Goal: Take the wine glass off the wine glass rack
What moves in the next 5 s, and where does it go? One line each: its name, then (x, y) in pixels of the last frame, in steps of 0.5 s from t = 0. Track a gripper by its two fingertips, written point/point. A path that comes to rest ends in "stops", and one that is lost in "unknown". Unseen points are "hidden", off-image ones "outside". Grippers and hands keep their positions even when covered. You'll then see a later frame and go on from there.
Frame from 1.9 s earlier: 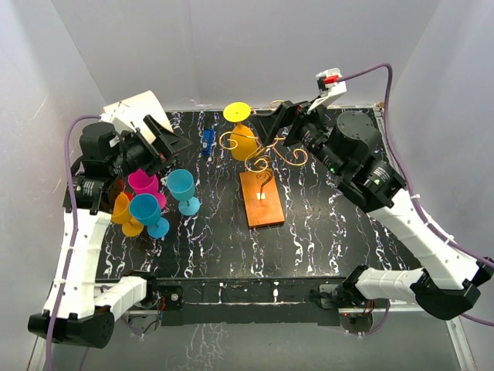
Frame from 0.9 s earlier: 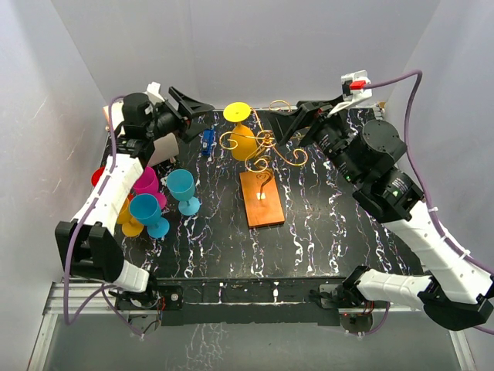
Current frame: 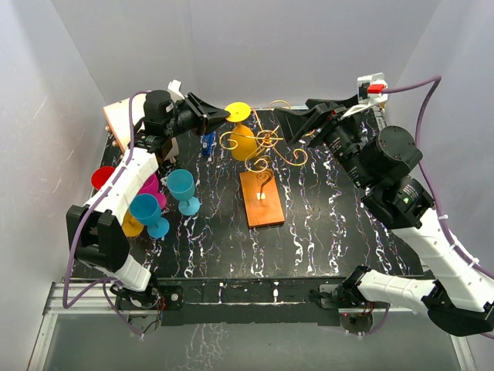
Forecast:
yellow wine glass: (242, 136) (239, 134) (239, 134) (241, 134) (238, 131) (241, 129) (246, 125) (249, 124) (250, 127) (238, 133) (208, 116)
robot's left gripper: (228, 119)/(230, 114) (228, 115)/(229, 112) (229, 114)/(230, 109) (230, 115)/(231, 111) (231, 112)/(231, 111) (233, 105)/(233, 104) (240, 106)/(240, 104) (244, 104)/(244, 103) (244, 107)/(244, 106) (234, 114)/(234, 113) (202, 102)/(203, 101)

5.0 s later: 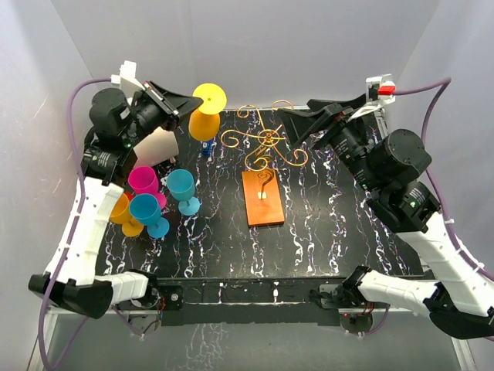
yellow wine glass: (206, 114) (212, 95) (215, 106) (218, 120) (231, 127) (250, 127) (215, 148) (188, 201) (186, 216) (179, 219) (175, 217)
robot's left gripper: (202, 101)/(202, 100) (185, 93)/(185, 92) (174, 109)/(172, 109) (168, 122)/(166, 122) (182, 126)/(169, 126) (134, 156)/(141, 149) (62, 195)/(88, 178) (41, 206)/(71, 185) (44, 206)/(75, 185) (42, 210)/(72, 189) (45, 212)/(74, 192)
robot's right gripper: (279, 108)/(308, 100) (243, 119)/(260, 109) (241, 122)/(243, 114) (252, 123)/(247, 116) (266, 130)/(265, 130) (275, 127)/(275, 127) (228, 146)/(229, 145) (190, 201)/(190, 201) (181, 226)/(182, 225) (181, 230)/(182, 229) (175, 220)/(176, 219)

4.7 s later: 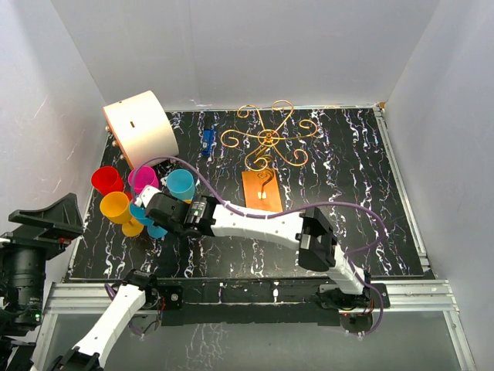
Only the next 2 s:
robot's left gripper: (42, 212)/(72, 191) (48, 211)/(77, 190) (65, 203)/(94, 184) (112, 172)/(142, 157) (126, 117)/(159, 110)
robot's right gripper: (179, 225)/(179, 225) (172, 225)/(178, 217) (171, 187)/(193, 164) (282, 107)/(323, 100) (366, 112)/(403, 113)

